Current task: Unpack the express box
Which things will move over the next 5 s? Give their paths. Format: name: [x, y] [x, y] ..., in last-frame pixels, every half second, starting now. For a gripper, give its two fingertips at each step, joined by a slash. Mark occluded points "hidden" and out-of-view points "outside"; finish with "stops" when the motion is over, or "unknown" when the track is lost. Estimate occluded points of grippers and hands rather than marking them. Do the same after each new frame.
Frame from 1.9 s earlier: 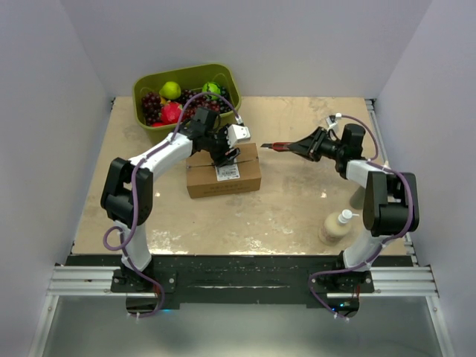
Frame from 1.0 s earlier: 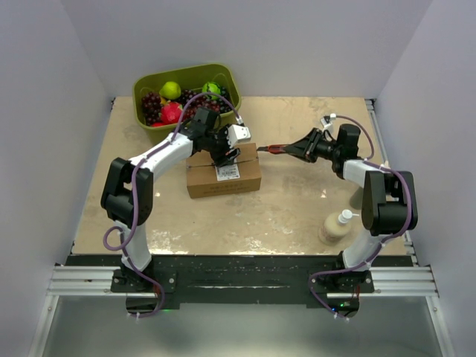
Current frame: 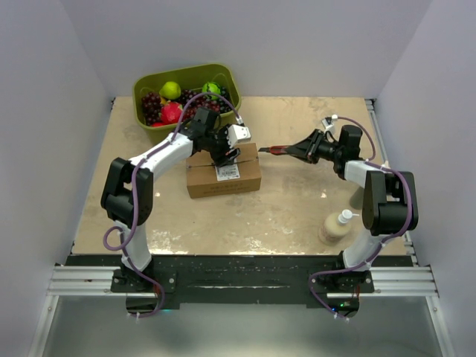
red utility knife: [283, 150] [284, 155] [285, 159] [284, 158] [285, 163] [287, 157] [287, 150] [285, 148] [284, 150] stops
robot's right gripper: [286, 150]/[287, 152] [286, 155]/[287, 157] [289, 160]/[290, 162] [288, 156]/[289, 159] [288, 161]/[289, 164] [290, 163]/[291, 165] [291, 149]/[292, 151] [288, 148]/[289, 151] stops

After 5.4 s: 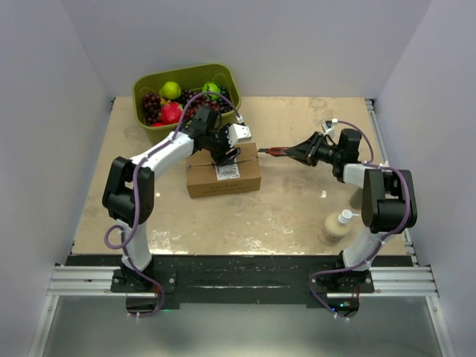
red utility knife: [283, 152] [284, 158] [286, 174] [287, 180] [300, 157] [306, 157] [302, 170] stops
robot's left gripper: [229, 149]/[233, 163] [231, 149]/[234, 163] [232, 150]/[235, 162] [233, 148]/[237, 159] [234, 147]/[238, 161] [226, 156]/[231, 173] [220, 159]/[226, 177] [217, 152]/[221, 172] [215, 150]/[218, 168] [217, 152]/[219, 168] [219, 158]/[219, 160]
robot's right gripper: [285, 152]/[286, 154] [288, 161]/[289, 162] [286, 180]/[288, 182] [287, 191]/[289, 193] [298, 161]/[301, 160] [305, 164]/[309, 161] [289, 160]/[308, 143] [254, 168]/[270, 158] [247, 184]/[261, 174] stops

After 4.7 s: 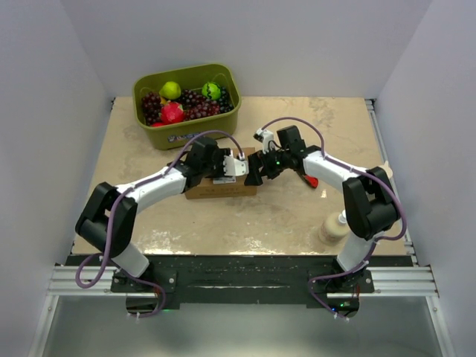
cardboard shipping box: [220, 173] [219, 173] [216, 178] [213, 185] [214, 191] stops
brown pack with paper sleeve: hidden hidden hidden hidden hidden hidden hidden [219, 183] [218, 186] [219, 186] [225, 190]
robot's left gripper: [218, 154]/[219, 166] [220, 159]/[220, 159] [213, 161]/[213, 161] [209, 168]/[209, 169] [209, 172]/[210, 172] [210, 171]/[210, 171] [212, 171]/[212, 171] [206, 163]/[206, 164] [204, 166]/[204, 166] [202, 162]/[202, 162] [196, 160]/[196, 160]
robot's right gripper: [245, 184]/[260, 175] [244, 183]/[259, 174] [245, 184]/[259, 173] [252, 176]/[253, 150] [241, 193]/[234, 171] [238, 195]/[232, 173] [238, 194]/[233, 174] [243, 193]/[242, 193] [220, 183]/[213, 157] [230, 205]/[218, 186] [239, 202]/[239, 201]

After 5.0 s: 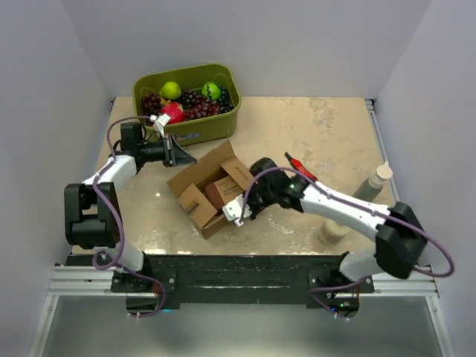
cardboard shipping box: [213, 190] [208, 187] [216, 171] [220, 169] [222, 177] [220, 179] [217, 177] [215, 177] [215, 180] stops
brown pack with paper sleeve: [225, 190] [211, 182] [219, 169] [223, 165] [225, 171] [225, 176] [223, 176] [222, 177] [222, 180] [223, 183] [228, 161]
robot's left gripper: [196, 160]/[196, 160] [183, 164]/[184, 164] [161, 143]/[166, 143] [200, 135]/[213, 160] [192, 142]/[205, 157] [194, 163]/[194, 163] [193, 160]/[193, 160] [193, 164]/[193, 164] stops
robot's right gripper: [239, 203]/[239, 202] [230, 190]/[230, 189] [237, 179]/[237, 179] [236, 177]/[236, 177] [242, 187]/[241, 187] [249, 189]/[248, 187] [248, 139]/[249, 123] [233, 183]/[230, 172] [233, 197]/[228, 185] [230, 197]/[229, 194] [225, 163]/[225, 163]

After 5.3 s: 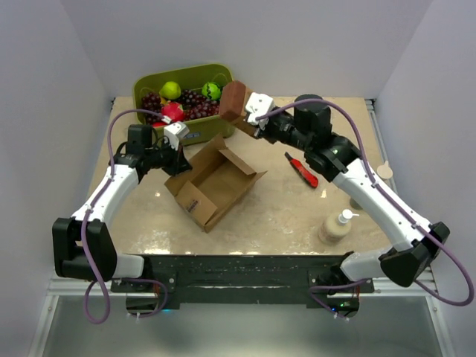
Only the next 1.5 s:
cardboard shipping box: [213, 184] [205, 186] [201, 188] [200, 189]
brown pack with paper sleeve: [240, 109] [255, 139] [262, 155] [261, 158]
robot's left gripper: [192, 166]/[192, 166] [188, 168]/[188, 168] [170, 164]/[186, 176] [164, 128]/[185, 143]
robot's right gripper: [248, 119]/[248, 119] [261, 146]/[262, 146] [246, 157]/[263, 138] [261, 128]/[286, 113]

